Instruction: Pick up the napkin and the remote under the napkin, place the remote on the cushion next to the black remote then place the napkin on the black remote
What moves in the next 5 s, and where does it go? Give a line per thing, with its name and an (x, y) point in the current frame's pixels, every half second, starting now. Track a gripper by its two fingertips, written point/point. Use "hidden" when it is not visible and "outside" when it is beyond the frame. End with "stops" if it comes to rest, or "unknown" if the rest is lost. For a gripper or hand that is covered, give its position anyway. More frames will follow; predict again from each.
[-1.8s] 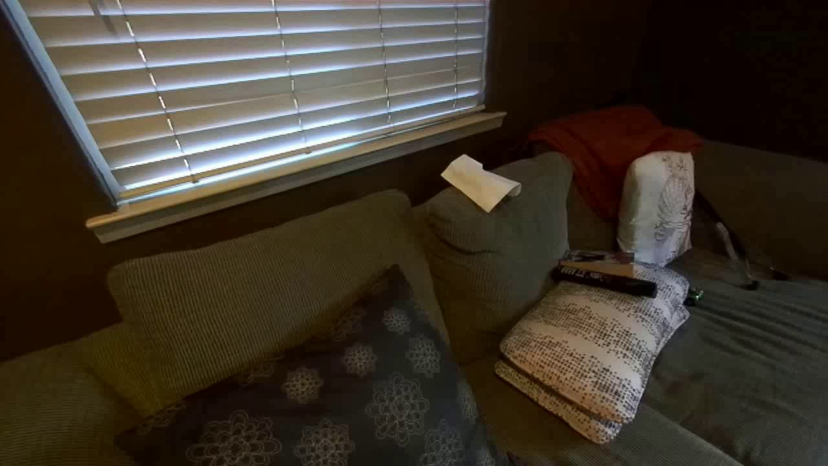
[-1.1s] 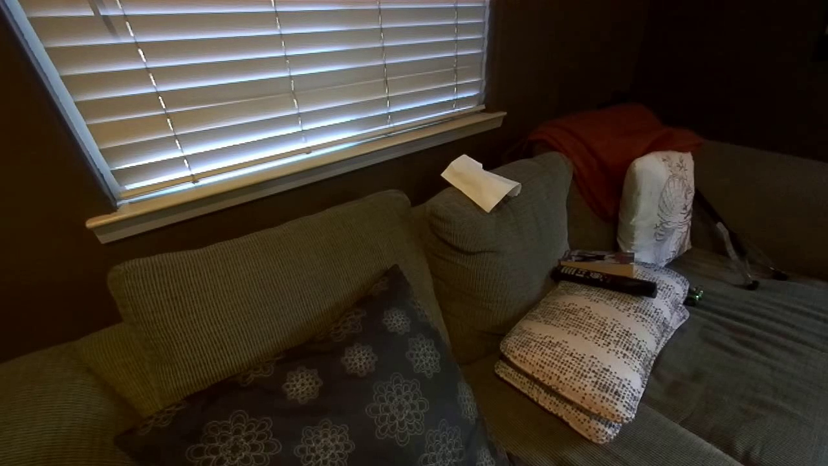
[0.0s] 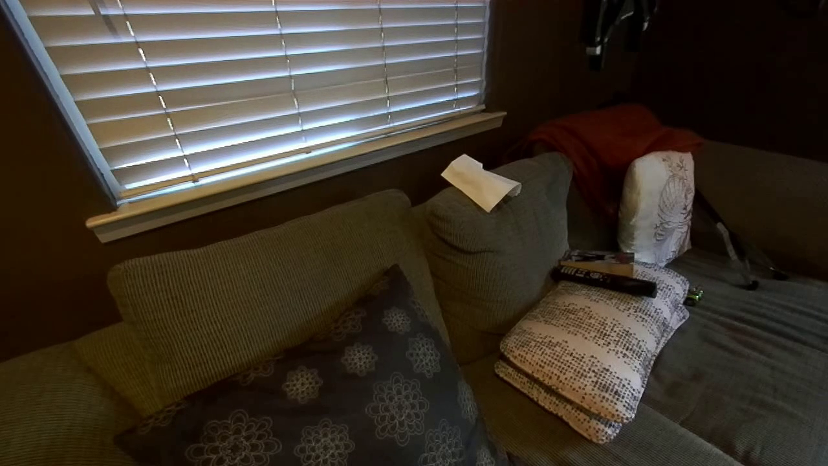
gripper: (632, 49)/(597, 68) (589, 73)/(557, 84) (586, 76)/(555, 87) (565, 98)/(537, 110) (548, 111)/(524, 125) (530, 122)/(509, 137) (515, 136)/(493, 148) (507, 150)/(484, 160) (506, 152)/(483, 163) (501, 165)/(479, 176) (494, 171)/(472, 182)

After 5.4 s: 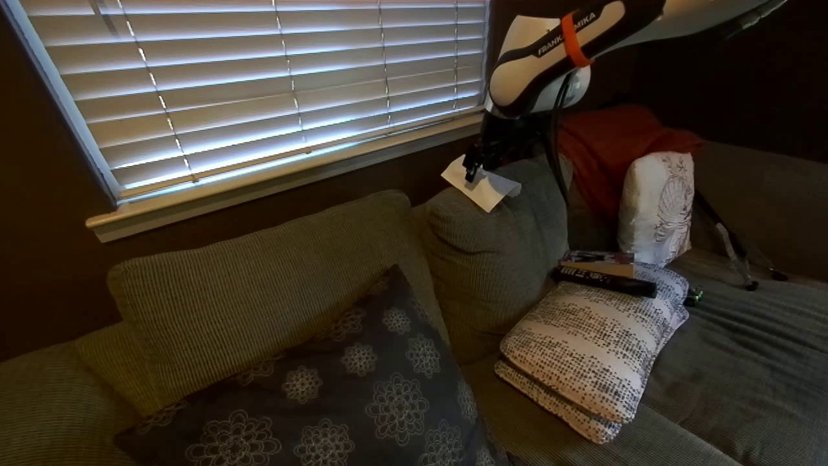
gripper: (492, 169)/(470, 180) (491, 170)/(470, 181) (485, 179)/(475, 184) (479, 183)/(478, 183) (478, 183)/(478, 184) (483, 181)/(473, 187) (491, 176)/(470, 188) (492, 176)/(471, 189) (482, 165)/(461, 178) (472, 157)/(451, 171) (471, 158)/(450, 171)

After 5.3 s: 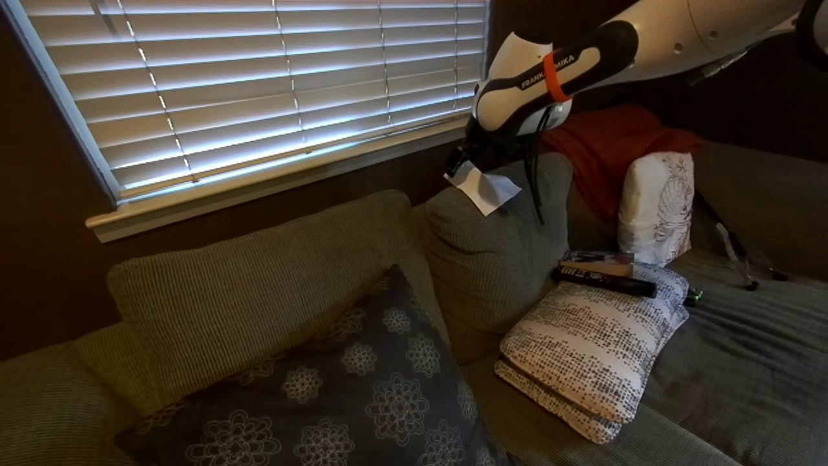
gripper: (471, 162)/(451, 175) (473, 165)/(452, 179) (470, 173)/(454, 184) (463, 178)/(458, 181) (462, 178)/(462, 179) (463, 178)/(462, 179) (466, 176)/(465, 176) (470, 175)/(466, 177) (479, 166)/(463, 176) (488, 158)/(465, 172) (498, 161)/(474, 174)

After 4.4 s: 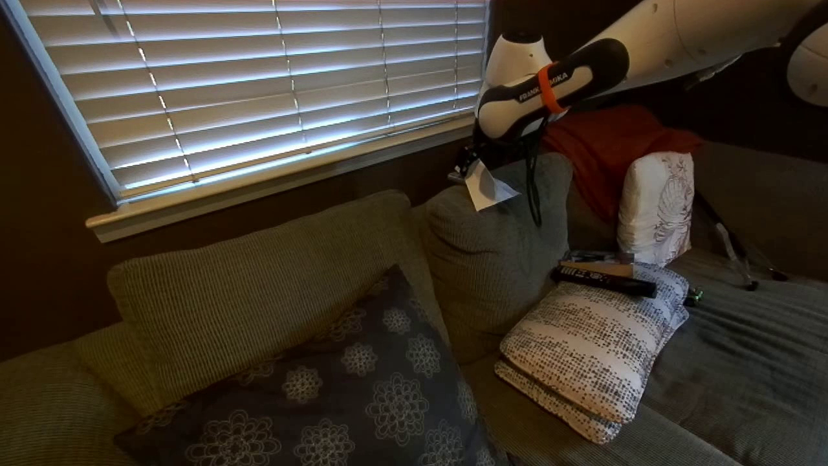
gripper: (487, 160)/(464, 173) (495, 160)/(471, 173) (508, 169)/(483, 182) (506, 177)/(483, 190) (504, 175)/(483, 188) (500, 180)/(480, 193) (492, 182)/(475, 194) (488, 187)/(480, 192) (483, 187)/(482, 188) (483, 188)/(482, 188) (487, 175)/(477, 182)

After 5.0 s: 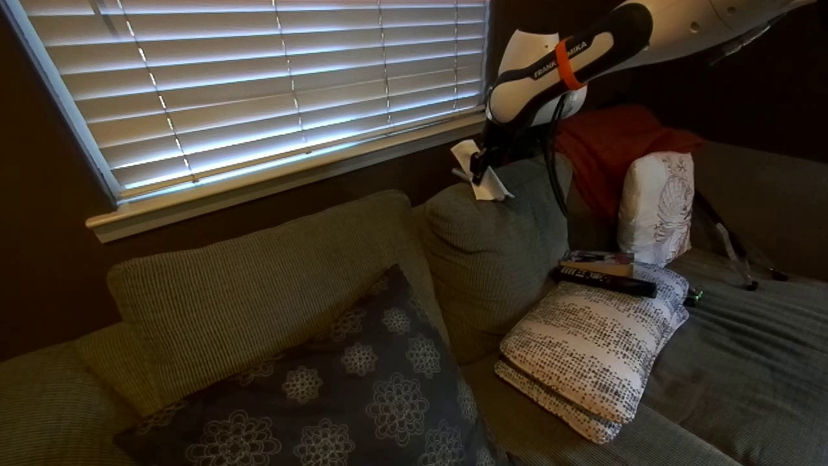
white paper napkin: (481, 172) (483, 174) (479, 179) (478, 179) (483, 182) (498, 190) (519, 205) (542, 223) (561, 240) (576, 265) (586, 294)
gray remote control: (483, 184) (483, 185) (479, 188) (478, 188) (484, 190) (500, 199) (521, 214) (543, 233) (563, 250) (578, 273) (586, 302)
gripper: (487, 175)/(477, 182) (498, 176)/(478, 189) (490, 185)/(473, 196) (484, 190)/(473, 197) (489, 193)/(477, 199) (505, 200)/(492, 205) (526, 216)/(512, 221) (557, 240)/(539, 244) (557, 241)/(540, 246) (594, 270)/(581, 282) (592, 298)/(583, 312)

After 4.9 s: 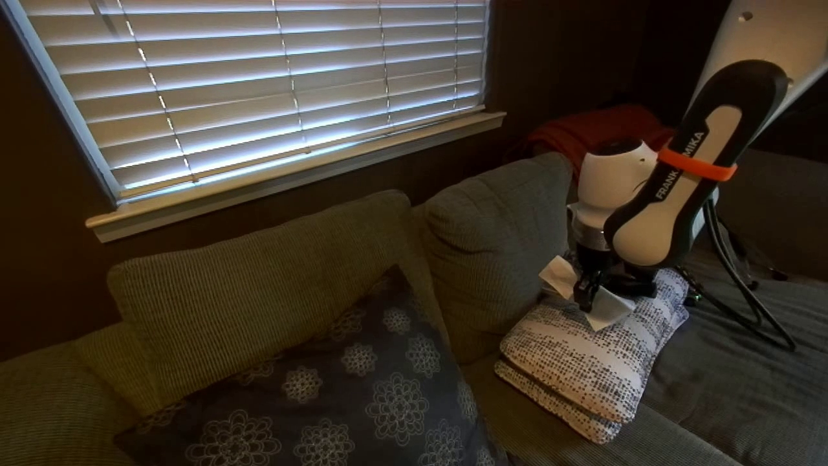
white paper napkin: (587, 293) (574, 305) (568, 308) (563, 311) (558, 313) (557, 306) (557, 275) (573, 242) (581, 244) (587, 254) (590, 260)
gray remote control: (587, 300) (575, 312) (571, 314) (568, 315) stops
gripper: (594, 295)/(585, 309) (581, 308)/(573, 323) (575, 307)/(563, 328) (576, 299)/(561, 325) (568, 298)/(558, 315) (560, 300)/(558, 303) (561, 276)/(560, 276) (578, 237)/(577, 238) (585, 240)/(584, 240) (588, 255)/(588, 255) (594, 258)/(593, 259)

